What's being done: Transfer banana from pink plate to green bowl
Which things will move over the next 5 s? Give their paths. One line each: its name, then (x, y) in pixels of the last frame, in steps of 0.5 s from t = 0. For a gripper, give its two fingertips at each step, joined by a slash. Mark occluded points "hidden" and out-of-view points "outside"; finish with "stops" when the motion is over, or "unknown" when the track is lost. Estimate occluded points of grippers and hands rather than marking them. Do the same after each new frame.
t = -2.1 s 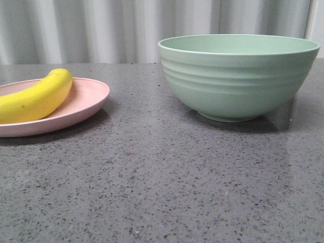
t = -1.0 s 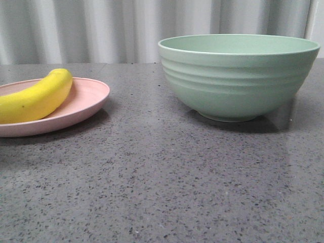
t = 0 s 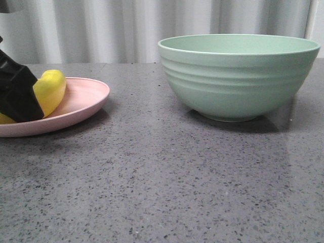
yellow banana: (27, 101) (26, 87) (62, 55) (108, 34) (115, 34) (127, 27) (189, 22) (224, 32) (221, 50) (220, 61) (220, 61)
left gripper: (39, 118)/(10, 107) (44, 107)/(24, 96) (87, 76)/(67, 66) (135, 57)/(115, 48) (144, 57)/(124, 49) (142, 29)/(115, 20) outside outside outside outside outside

